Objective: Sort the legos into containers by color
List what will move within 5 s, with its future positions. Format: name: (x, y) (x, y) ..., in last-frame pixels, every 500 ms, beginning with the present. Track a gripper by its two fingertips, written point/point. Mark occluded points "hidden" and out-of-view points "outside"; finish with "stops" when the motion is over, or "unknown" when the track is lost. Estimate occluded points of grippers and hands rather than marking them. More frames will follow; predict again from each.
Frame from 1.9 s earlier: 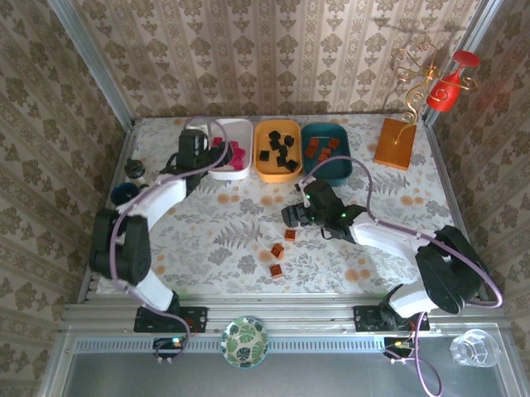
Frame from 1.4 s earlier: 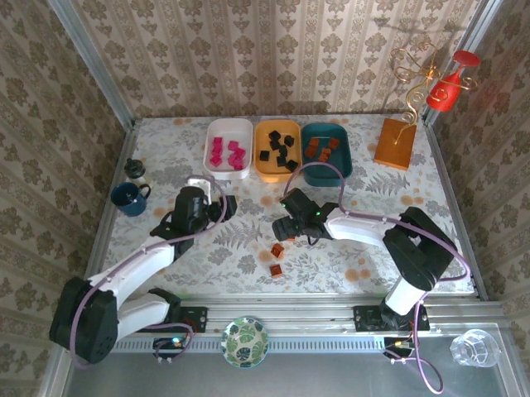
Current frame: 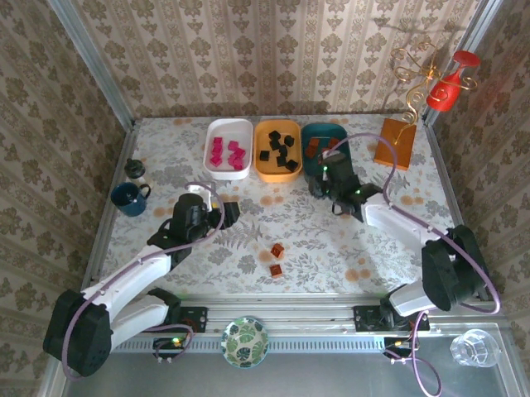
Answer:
orange-brown lego brick: (277, 250) (277, 250) (277, 250) hidden hidden hidden hidden hidden (309, 145) stops
robot's left gripper: (217, 204)/(236, 204) (222, 206)/(242, 207) (218, 214)/(240, 215) (211, 226)/(231, 226) (211, 226)/(231, 225) (212, 226)/(232, 224) (219, 224)/(238, 224) (239, 218)/(258, 221) (218, 216)/(236, 215) (212, 226)/(231, 225) (212, 227)/(230, 226)
robot's right gripper: (314, 182)/(323, 182) (329, 149)/(344, 152) (285, 197)/(306, 190) (275, 248)/(291, 237) (273, 252)/(281, 246) (281, 222)/(287, 220) (326, 157)/(332, 159) (313, 135)/(328, 140) (284, 199)/(304, 194) (270, 264)/(292, 250) (269, 271)/(285, 261)

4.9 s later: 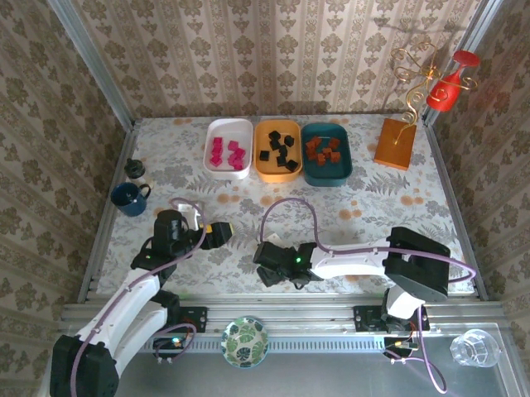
robot's left gripper: (212, 227)/(230, 226) (212, 226)/(230, 225) (212, 223)/(231, 222) (219, 219)/(237, 217) (239, 195)/(259, 198) (240, 192)/(262, 197) (228, 193)/(251, 197) (176, 193)/(204, 187) (156, 190)/(185, 184) (161, 186)/(190, 186) (159, 190)/(188, 189)
robot's right gripper: (267, 271)/(286, 259) (275, 265)/(283, 260) (299, 225)/(308, 224) (313, 179)/(321, 181) (314, 144)/(321, 147) (322, 141)/(330, 143) (319, 137)/(338, 141) (341, 163)/(371, 166) (366, 185)/(397, 189) (359, 182)/(390, 184) (358, 184)/(388, 186)

